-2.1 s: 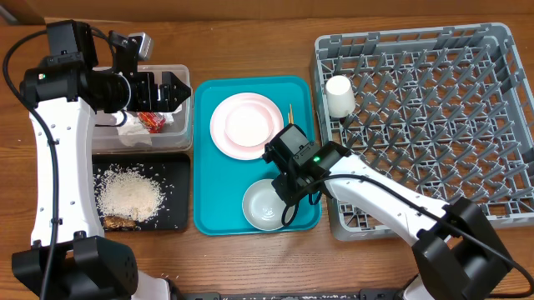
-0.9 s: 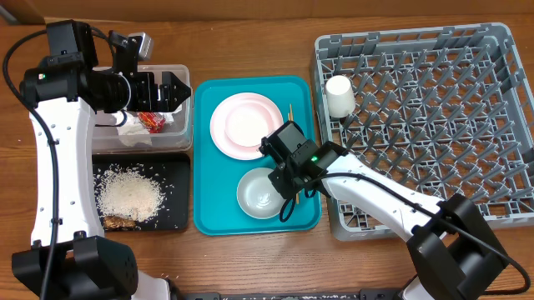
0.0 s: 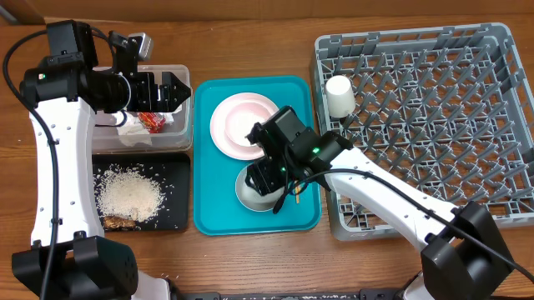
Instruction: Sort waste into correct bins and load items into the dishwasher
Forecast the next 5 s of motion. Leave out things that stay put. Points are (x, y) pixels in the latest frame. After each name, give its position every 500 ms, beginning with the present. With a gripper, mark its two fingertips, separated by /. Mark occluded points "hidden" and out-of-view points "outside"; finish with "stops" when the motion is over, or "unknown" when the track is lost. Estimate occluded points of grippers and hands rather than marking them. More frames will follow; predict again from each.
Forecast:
robot's right gripper: (249, 183)/(267, 173) (240, 204)/(263, 192) (266, 177)/(279, 172) (276, 173)/(287, 169) (280, 173)/(287, 170) (283, 175)/(289, 173) (283, 177)/(288, 176) (284, 177)/(287, 176) (284, 178)/(287, 177) (284, 176)/(284, 176) (283, 174)/(283, 174)

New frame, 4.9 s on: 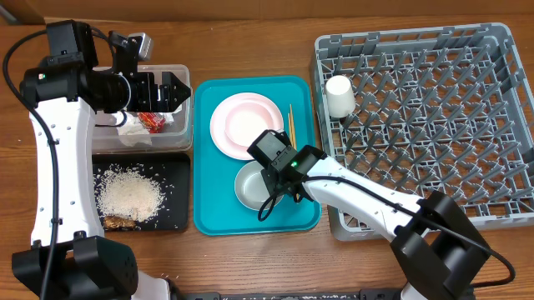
grey-white bowl: (258, 185) (265, 160) (305, 112) (381, 63) (452, 44) (459, 58) (456, 63) (450, 64) (446, 68) (441, 70) (433, 70)
robot's right gripper: (284, 176)/(284, 176) (279, 159)/(279, 159) (324, 102)/(324, 102) (394, 67)/(394, 67) (481, 50)/(481, 50) (482, 61)/(482, 61) (462, 65)/(462, 65) (460, 65)/(461, 65) (456, 66)/(456, 66) (449, 66)/(449, 66) (446, 69)/(446, 68)

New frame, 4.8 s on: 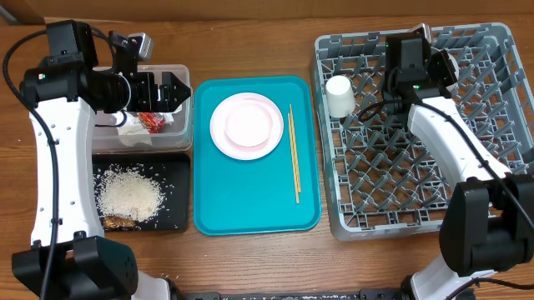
grey-white bowl: (438, 71) (426, 68) (419, 62) (416, 61) (415, 62) (413, 62) (413, 62) (413, 62) (414, 62) (431, 66) (449, 69)
robot's right gripper: (448, 69)/(449, 69) (436, 68)/(436, 68) (421, 71)/(425, 69) (400, 73)/(411, 67) (397, 85)/(416, 80) (434, 43)/(451, 47) (438, 62)/(451, 68) (435, 69)/(443, 73) (438, 72)/(439, 73) (457, 74)/(457, 74) (469, 68)/(469, 68)

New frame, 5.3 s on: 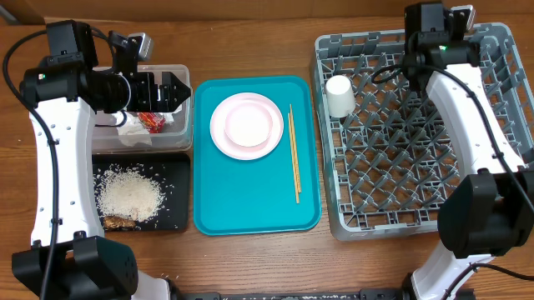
grey-white bowl: hidden (468, 83) (450, 81) (440, 82) (431, 83) (417, 90) (405, 101) (406, 101) hidden (405, 101) (404, 106)
robot's right gripper: (475, 64)/(475, 64) (479, 73)/(479, 73) (453, 70)/(453, 69) (450, 72)/(450, 72) (421, 71)/(423, 68) (407, 73)/(413, 66) (385, 88)/(398, 81) (379, 110)/(394, 110) (367, 122)/(382, 125) (398, 79)/(399, 80) (414, 94)/(415, 94)

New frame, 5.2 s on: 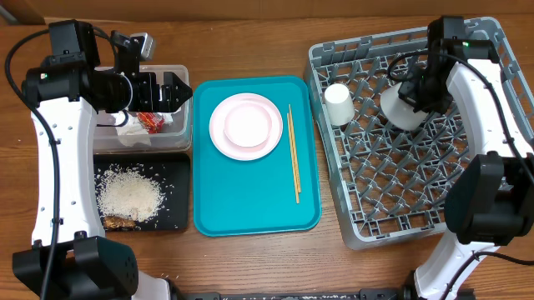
robot's right gripper: (412, 105)/(413, 106) (369, 105)/(380, 108) (328, 121)/(343, 119) (328, 135)/(342, 132) (328, 141)/(334, 140) (327, 131)/(330, 131) (326, 127)/(329, 127) (321, 128)/(332, 127) (313, 104)/(330, 103) (279, 134)/(295, 131) (287, 147)/(292, 146)

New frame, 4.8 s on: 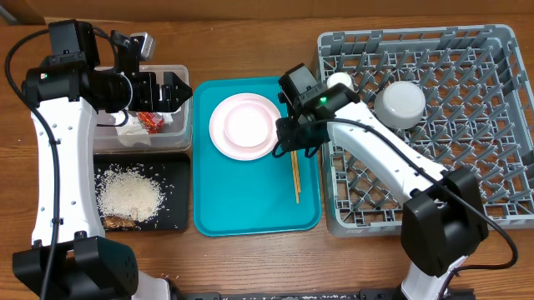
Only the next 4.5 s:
wooden chopstick: (294, 158) (294, 158) (294, 158) (294, 158) (294, 158) (293, 158) (291, 159) (299, 152) (319, 135) (347, 121)
wooden chopstick: (295, 148) (295, 148) (295, 148) (295, 148) (295, 148) (297, 149) (302, 149) stops
robot's right gripper: (285, 143)/(293, 142) (293, 152)/(294, 152) (292, 155)/(292, 155) (292, 154)/(294, 153) (291, 153)/(295, 152) (291, 154)/(295, 153) (289, 157)/(294, 156) (291, 157)/(292, 157) (290, 137)/(290, 137) (353, 109)/(353, 109)

